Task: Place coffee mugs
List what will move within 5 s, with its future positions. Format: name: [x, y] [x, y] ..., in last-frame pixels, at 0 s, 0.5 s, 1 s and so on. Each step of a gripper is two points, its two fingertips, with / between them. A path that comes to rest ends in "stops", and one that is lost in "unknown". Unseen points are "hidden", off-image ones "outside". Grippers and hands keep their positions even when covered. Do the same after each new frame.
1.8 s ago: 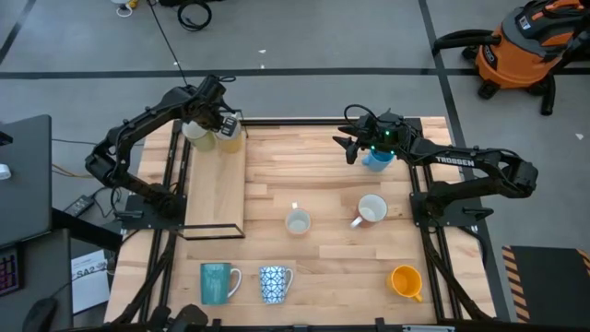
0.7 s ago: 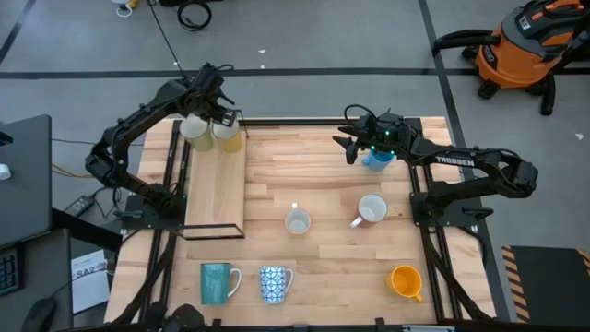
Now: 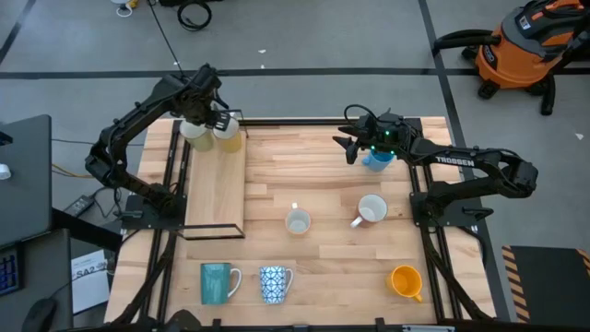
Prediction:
robot's left gripper: [206, 123]/[212, 124] [202, 122]/[214, 124] [205, 124]/[217, 126] [206, 125]/[218, 128] [209, 126]/[216, 127] [210, 127]/[217, 128] [211, 130]/[218, 131] [213, 131]/[220, 132] [210, 128]/[217, 129] [213, 129]/[220, 131] [241, 144]/[246, 148]

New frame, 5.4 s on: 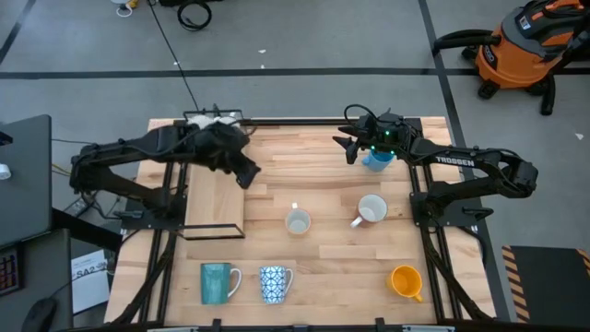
small white mug: [298, 220] [298, 220] [298, 220] [296, 218] [293, 212] [290, 206] [288, 193] [290, 181] [272, 181] [250, 188] [231, 197]
robot's left gripper: [256, 165]/[261, 169] [273, 195]/[277, 200] [282, 210]/[287, 215] [284, 214]/[289, 218] [284, 211]/[287, 215] [285, 198]/[285, 198] [284, 184]/[284, 184] [287, 172]/[287, 173] [269, 174]/[270, 174] [234, 178]/[234, 179] [222, 192]/[222, 192]

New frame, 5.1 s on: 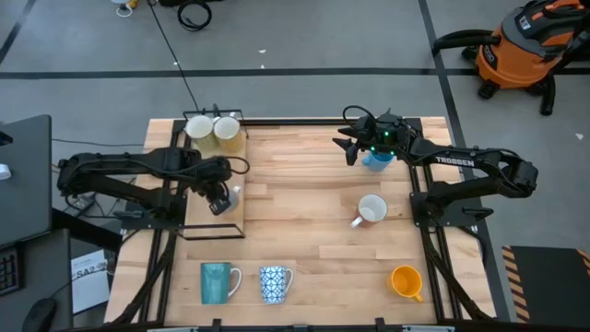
small white mug: [228, 199] [229, 212] [230, 212] [230, 212] [230, 213] [229, 214] [228, 215] [228, 215] [228, 215] hidden hidden
robot's left gripper: [224, 194]/[224, 195] [224, 207]/[224, 208] [224, 206]/[225, 207] [224, 205]/[225, 206] [224, 205]/[225, 208] [222, 203]/[227, 210] [221, 199]/[225, 206] [248, 188]/[250, 196] [279, 212]/[278, 221] [279, 249]/[278, 258] [275, 259]/[274, 268]

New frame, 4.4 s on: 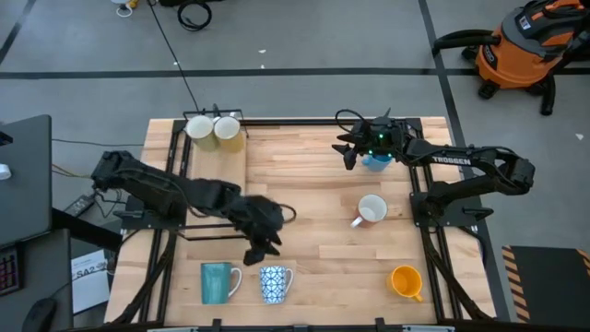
blue and white patterned mug: [275, 284] [275, 284] [275, 284] [275, 284] [276, 286] [276, 287] [277, 291] [278, 293] [275, 294] stops
robot's left gripper: [281, 246]/[280, 255] [276, 258]/[275, 266] [273, 262]/[272, 270] [272, 268]/[272, 276] [274, 271]/[273, 279] [276, 272]/[274, 278] [277, 274]/[277, 276] [277, 275]/[277, 275] [279, 271]/[276, 278] [280, 271]/[277, 278] [281, 257]/[279, 264]
robot's right gripper: [332, 146]/[337, 138] [331, 147]/[336, 139] [331, 147]/[336, 139] [331, 147]/[336, 139] [331, 148]/[336, 140] [332, 148]/[337, 140] [332, 148]/[337, 140] [332, 148]/[337, 140] [332, 148]/[337, 140] [332, 148]/[337, 140] [323, 157]/[324, 147]

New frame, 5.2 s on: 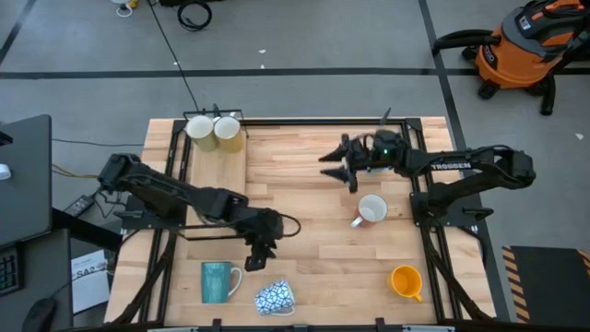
blue and white patterned mug: [276, 298] [276, 298] [276, 298] [276, 298] [276, 298] [282, 296] [283, 275] [283, 249] [289, 223] [306, 196] [317, 181]
robot's left gripper: [276, 250]/[275, 258] [258, 278]/[257, 287] [249, 293]/[250, 302] [249, 298]/[249, 307] [251, 300]/[251, 309] [261, 294]/[262, 303] [267, 285]/[269, 294] [256, 282]/[256, 291] [266, 243]/[265, 253] [273, 198]/[273, 207] [273, 181]/[275, 189]
robot's right gripper: [320, 173]/[318, 162] [323, 224]/[318, 210] [310, 260]/[304, 244] [300, 273]/[295, 260] [289, 283]/[282, 271] [287, 286]/[280, 274] [286, 283]/[282, 277] [283, 261]/[282, 258] [293, 188]/[294, 186] [321, 167]/[322, 166] [326, 175]/[327, 174]

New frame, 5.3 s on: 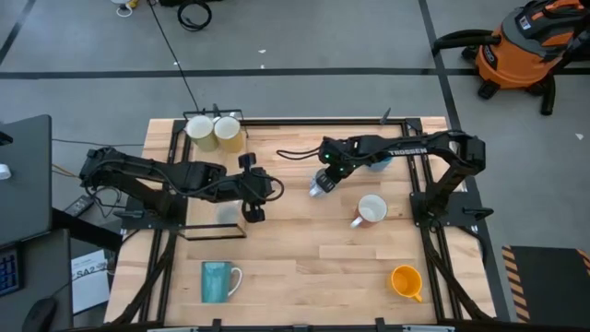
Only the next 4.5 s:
blue and white patterned mug: [321, 184] [321, 184] [315, 193] [307, 201] [299, 204] [292, 207] stops
robot's left gripper: [273, 180]/[275, 189] [273, 180]/[275, 189] [273, 180]/[275, 189] [273, 180]/[275, 189] [273, 180]/[275, 189] [272, 181]/[276, 188] [275, 182]/[281, 186] [286, 179]/[291, 182] [297, 205]/[302, 207] [279, 217]/[285, 217]
robot's right gripper: [328, 178]/[330, 177] [326, 181]/[329, 178] [323, 189]/[329, 185] [315, 204]/[319, 200] [298, 215]/[300, 211] [296, 209]/[294, 204] [297, 176]/[296, 172] [302, 161]/[302, 157] [304, 160]/[303, 155] [308, 163]/[307, 157]

